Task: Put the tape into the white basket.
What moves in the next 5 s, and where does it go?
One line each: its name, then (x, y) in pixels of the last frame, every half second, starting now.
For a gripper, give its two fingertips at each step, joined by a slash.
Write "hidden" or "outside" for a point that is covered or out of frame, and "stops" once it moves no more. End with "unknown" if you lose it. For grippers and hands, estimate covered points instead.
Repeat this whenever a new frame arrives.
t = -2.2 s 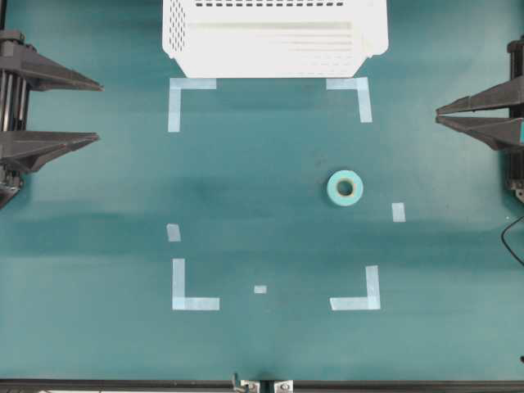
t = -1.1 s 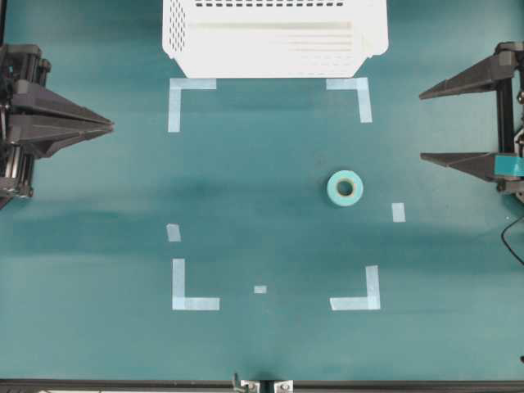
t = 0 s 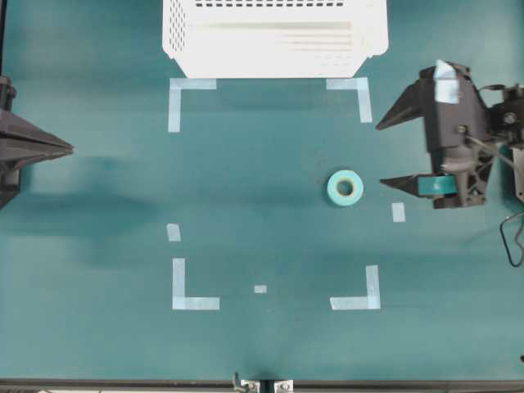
teal tape roll: (345, 188) (345, 188) (345, 188) (345, 188) (345, 188) (345, 188) (345, 188) (344, 188) (343, 184) (342, 179) (347, 164)
robot's right gripper: (385, 186)/(382, 123) (382, 195)/(382, 135) (369, 198)/(369, 141) (349, 208)/(354, 153) (346, 213)/(350, 160) (342, 216)/(346, 164) (344, 213)/(349, 163) (340, 213)/(345, 164) (339, 205)/(342, 170) (337, 198)/(340, 161) (344, 184)/(348, 143)

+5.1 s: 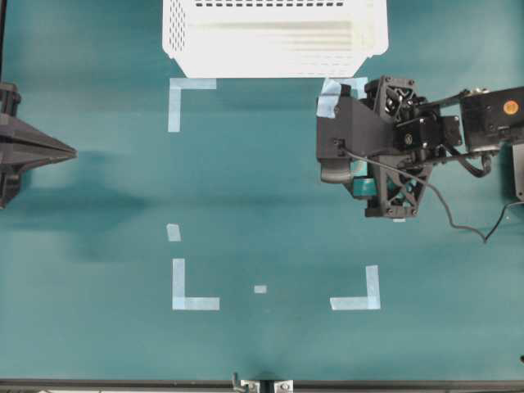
teal tape roll: (348, 161) (347, 144) (346, 108) (346, 46) (340, 10) (337, 3) (334, 22) stops
robot's right gripper: (343, 184)/(348, 142) (341, 181)/(346, 138) (338, 123)/(347, 79) (336, 53)/(353, 12) (326, 28)/outside (324, 15)/outside (322, 22)/outside (327, 24)/outside (342, 43)/outside (363, 122)/(371, 50) (394, 145)/(397, 73)

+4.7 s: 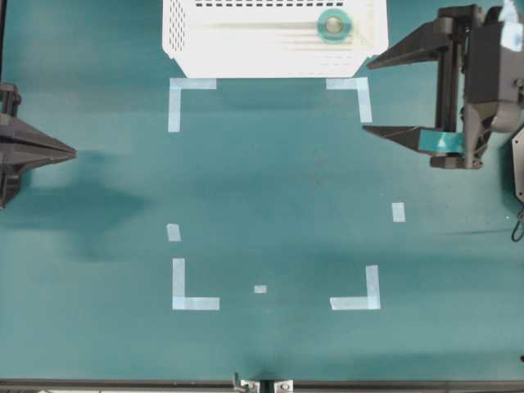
robot's left gripper: (75, 150)/(75, 150) (75, 148)/(75, 148) (75, 140)/(75, 140) stops
robot's right gripper: (368, 134)/(374, 61) (411, 148)/(412, 75) (465, 151)/(464, 78) (476, 153)/(475, 83) (476, 160)/(476, 96) (467, 173)/(465, 112) (463, 176)/(461, 116) (464, 186)/(458, 128) (464, 188)/(458, 130) (464, 192)/(457, 133) (465, 193)/(458, 135)

